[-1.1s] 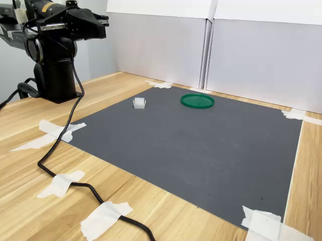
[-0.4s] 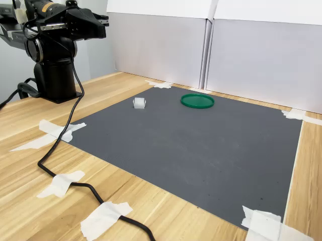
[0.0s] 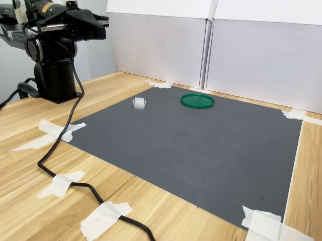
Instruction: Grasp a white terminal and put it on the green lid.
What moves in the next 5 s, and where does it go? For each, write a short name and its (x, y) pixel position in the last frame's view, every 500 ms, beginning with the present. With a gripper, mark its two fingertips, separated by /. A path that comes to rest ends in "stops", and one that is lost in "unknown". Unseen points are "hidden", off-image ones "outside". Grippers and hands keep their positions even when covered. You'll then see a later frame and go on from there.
black robot gripper: (104, 35)/(105, 33) (101, 38)/(102, 36) (98, 31)/(100, 30) (109, 50)/(112, 49) (112, 69)/(116, 66) (107, 77)/(121, 70) (128, 83)/(137, 76) (134, 98)/(142, 91) (132, 106)/(140, 99) (136, 109)/(144, 102) (137, 109)/(140, 104)

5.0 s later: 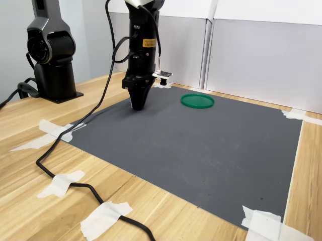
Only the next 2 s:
white terminal: (137, 102) (164, 90) (192, 93) (195, 96) (196, 95)
black robot gripper: (137, 109)/(140, 104) (166, 95)/(167, 91) (194, 97)/(193, 94) (200, 97)/(198, 91) (196, 64)/(194, 59)

